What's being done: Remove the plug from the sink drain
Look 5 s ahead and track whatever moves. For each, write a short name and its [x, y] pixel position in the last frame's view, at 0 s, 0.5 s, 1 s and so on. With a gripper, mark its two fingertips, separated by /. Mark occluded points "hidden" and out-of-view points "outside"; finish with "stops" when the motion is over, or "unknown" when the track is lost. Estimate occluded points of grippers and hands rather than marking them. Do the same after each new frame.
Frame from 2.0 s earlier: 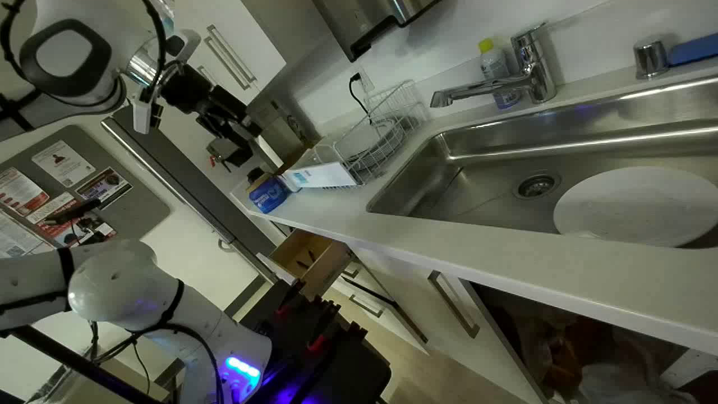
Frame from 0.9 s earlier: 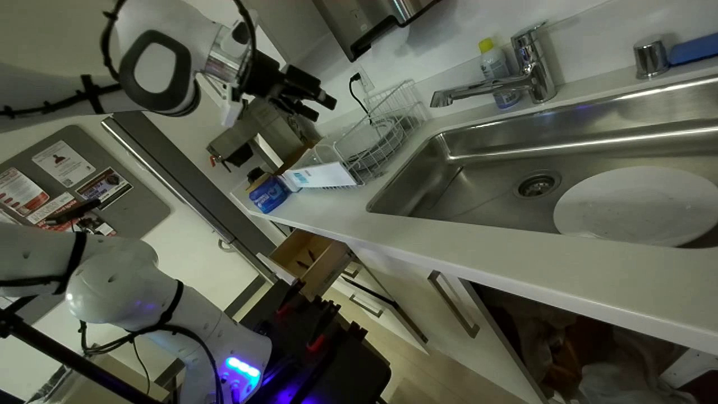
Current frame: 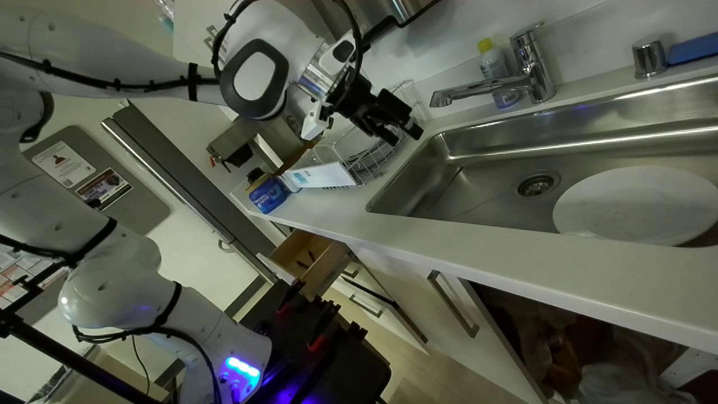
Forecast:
gripper: [420, 133]/[397, 141] [446, 148]/[424, 146] [506, 162]/[479, 157] [535, 172]/[509, 164] [533, 176]/[506, 168] [537, 178]/[512, 170] [540, 183]/[519, 177] [545, 184]/[525, 179] [545, 187]/[528, 182] [544, 190]/[529, 186] [539, 190]/[534, 188]

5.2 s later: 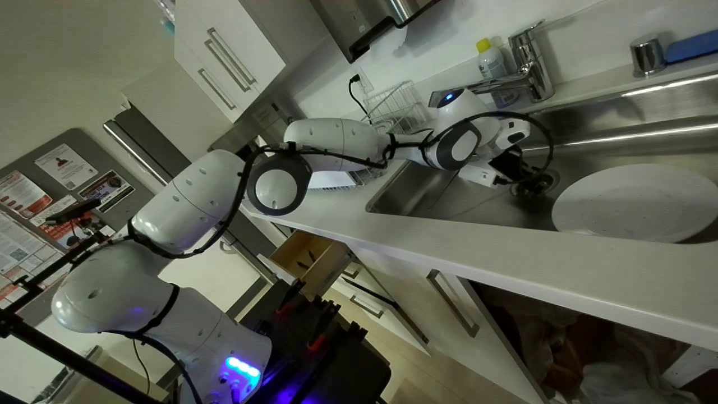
round metal sink plug: [537, 185] [536, 176] [530, 158] [498, 167] [465, 196] [457, 204] [450, 210] [447, 212] [445, 212] [446, 212] [450, 214]
gripper: [539, 190]/[534, 188] [538, 183]/[532, 182] [535, 152]/[529, 152] [500, 164]/[495, 164] [466, 196]/[461, 195] [456, 207]/[451, 206] [454, 208]/[446, 207] [460, 205]/[440, 201] [456, 184]/[434, 182] [446, 156]/[422, 157] [435, 141]/[412, 145]

